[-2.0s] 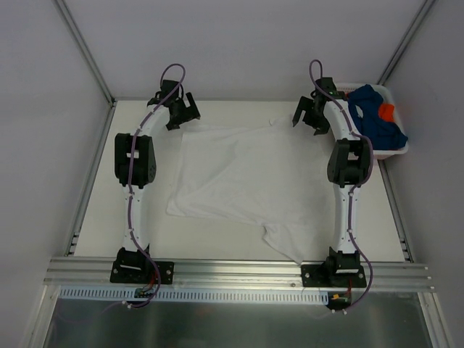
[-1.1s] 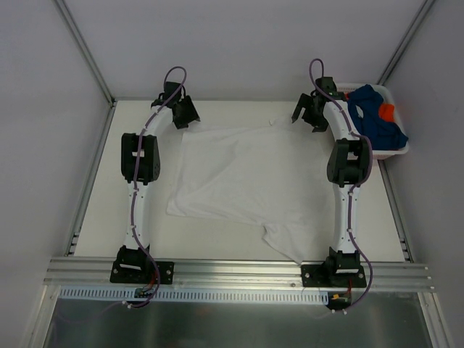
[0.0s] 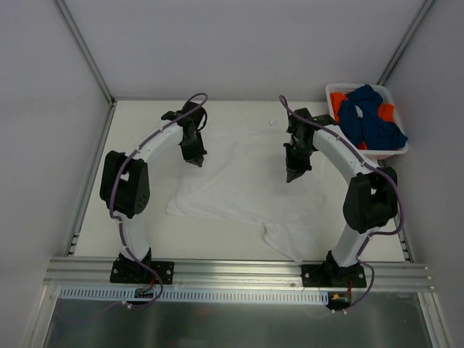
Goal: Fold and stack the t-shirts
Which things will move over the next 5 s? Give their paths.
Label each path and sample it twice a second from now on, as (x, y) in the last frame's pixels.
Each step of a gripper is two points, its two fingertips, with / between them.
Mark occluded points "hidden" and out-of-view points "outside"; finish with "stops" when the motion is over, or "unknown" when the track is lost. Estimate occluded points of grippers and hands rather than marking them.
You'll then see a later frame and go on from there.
white t-shirt: (255, 179) (255, 179) (255, 179) (255, 179) (255, 179) (253, 183) (252, 190) (252, 196) stops
robot's left gripper: (201, 165)/(202, 165) (198, 199)/(199, 199) (198, 210)/(198, 210) (202, 186)/(205, 186) (199, 209)/(201, 209) (194, 213)/(195, 212) (195, 224)/(196, 224) (188, 233)/(189, 233) (186, 211)/(215, 206) (169, 157)/(195, 150) (184, 133)/(206, 130)
robot's right gripper: (289, 181)/(289, 181) (292, 208)/(292, 208) (282, 221)/(282, 221) (269, 198)/(278, 198) (265, 213)/(265, 213) (258, 218)/(258, 218) (254, 234)/(254, 234) (263, 241)/(263, 241) (249, 228)/(275, 222) (278, 166)/(305, 166) (289, 137)/(312, 137)

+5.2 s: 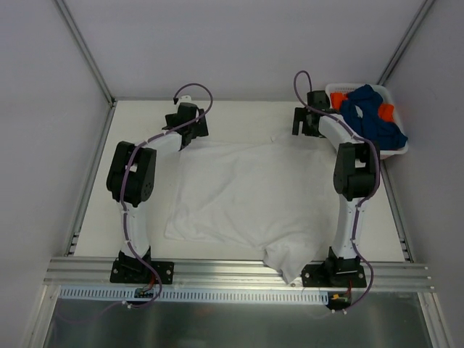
white t-shirt: (252, 197) (252, 197) (252, 197) (252, 197) (252, 197) (251, 194) (249, 191) (248, 198) (248, 204) (248, 208) (248, 208)
robot's left gripper: (180, 133)/(202, 130) (179, 132)/(200, 128) (181, 137)/(203, 133) (184, 142)/(204, 138) (193, 139)/(194, 139) (189, 135)/(190, 135) (184, 126)/(185, 126) (177, 144)/(178, 144) (175, 156)/(176, 156) (160, 169)/(182, 165) (168, 161)/(192, 158)
robot's right gripper: (298, 134)/(320, 136) (300, 132)/(322, 135) (297, 141)/(316, 144) (297, 143)/(312, 146) (305, 144)/(305, 144) (310, 146)/(310, 146) (313, 136)/(313, 136) (310, 155)/(310, 155) (306, 183)/(306, 183) (301, 194)/(309, 194) (290, 183)/(314, 182)

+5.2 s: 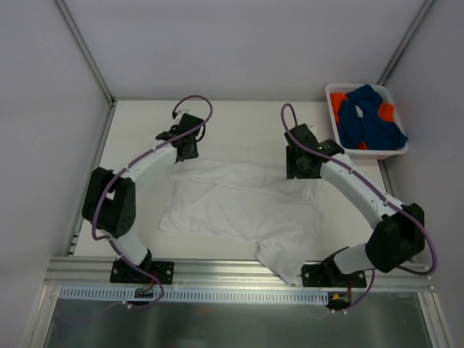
white t-shirt: (248, 208) (248, 208) (247, 207) (247, 206) (248, 205) (248, 203) (249, 200) (252, 188) (255, 175) (256, 173) (257, 171)
robot's left gripper: (182, 155)/(189, 154) (187, 166)/(188, 166) (186, 163)/(187, 163) (182, 160)/(182, 160) (182, 157)/(183, 157) (191, 159)/(193, 159) (193, 163)/(195, 163) (192, 155)/(193, 155) (192, 149)/(193, 149) (190, 144)/(191, 143) (170, 114)/(195, 109)
robot's right gripper: (295, 176)/(310, 176) (300, 175)/(300, 175) (308, 172)/(308, 172) (313, 176)/(313, 176) (315, 174)/(315, 174) (303, 174)/(303, 174) (299, 185)/(299, 185) (299, 167)/(299, 167) (300, 148)/(300, 148) (301, 145)/(301, 145) (292, 108)/(314, 107)

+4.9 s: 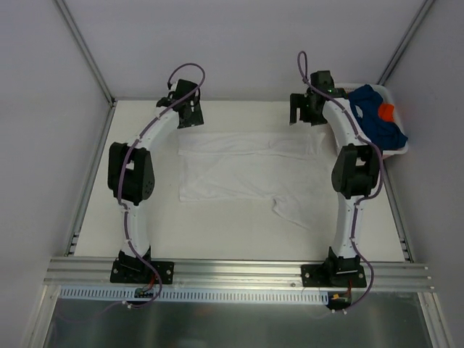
white t-shirt: (257, 171) (257, 171) (257, 171) (257, 171) (257, 171) (257, 171) (256, 169) (255, 162) (255, 156) (255, 152) (257, 150)
robot's left gripper: (172, 128)/(195, 124) (173, 160)/(200, 157) (170, 187)/(196, 183) (172, 199)/(196, 195) (175, 198)/(197, 194) (185, 196)/(187, 195) (187, 185)/(188, 185) (187, 174)/(188, 174) (186, 161)/(187, 161) (188, 153)/(189, 153) (175, 146)/(198, 142)
robot's right gripper: (291, 124)/(311, 124) (286, 149)/(310, 147) (289, 202)/(310, 202) (290, 210)/(311, 210) (296, 207)/(317, 210) (304, 209)/(304, 209) (304, 194)/(305, 194) (301, 171)/(302, 171) (309, 158)/(310, 158) (307, 148)/(308, 148) (299, 142)/(320, 139)

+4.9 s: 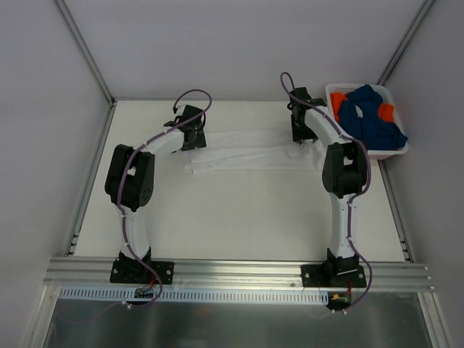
robot's left gripper: (176, 149)/(197, 146) (175, 120)/(198, 115) (210, 159)/(211, 159) (210, 167)/(211, 167) (205, 163)/(206, 163) (196, 160)/(197, 160) (191, 144)/(192, 144) (191, 137)/(192, 136) (193, 142)/(193, 141) (206, 156)/(207, 156) (212, 160)/(212, 160)
robot's right gripper: (303, 143)/(314, 142) (306, 117)/(328, 115) (310, 153)/(310, 153) (302, 161)/(302, 161) (301, 161)/(301, 161) (300, 164)/(300, 164) (299, 167)/(299, 167) (298, 169)/(298, 169) (298, 163)/(298, 163) (295, 153)/(295, 153) (298, 134)/(298, 134)

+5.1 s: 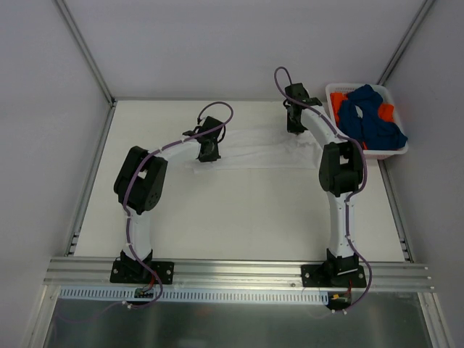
white t-shirt: (257, 149) (257, 149) (257, 149) (257, 149) (257, 149) (257, 149) (257, 148) (257, 147) (257, 155) (257, 161) (257, 165)
robot's left gripper: (212, 159)/(213, 159) (219, 160)/(220, 160) (218, 146)/(219, 146) (205, 134)/(205, 134) (202, 146)/(203, 146) (202, 149)/(203, 148) (202, 149)/(203, 149) (200, 155)/(201, 154) (195, 169)/(195, 169) (199, 183)/(200, 183) (206, 197)/(207, 197)
robot's right gripper: (298, 133)/(298, 133) (303, 131)/(303, 131) (313, 119)/(313, 119) (312, 128)/(313, 128) (296, 135)/(296, 135) (288, 140)/(288, 140) (282, 138)/(282, 138) (272, 119)/(289, 120) (295, 112)/(295, 112) (290, 154)/(290, 154) (290, 151)/(290, 151)

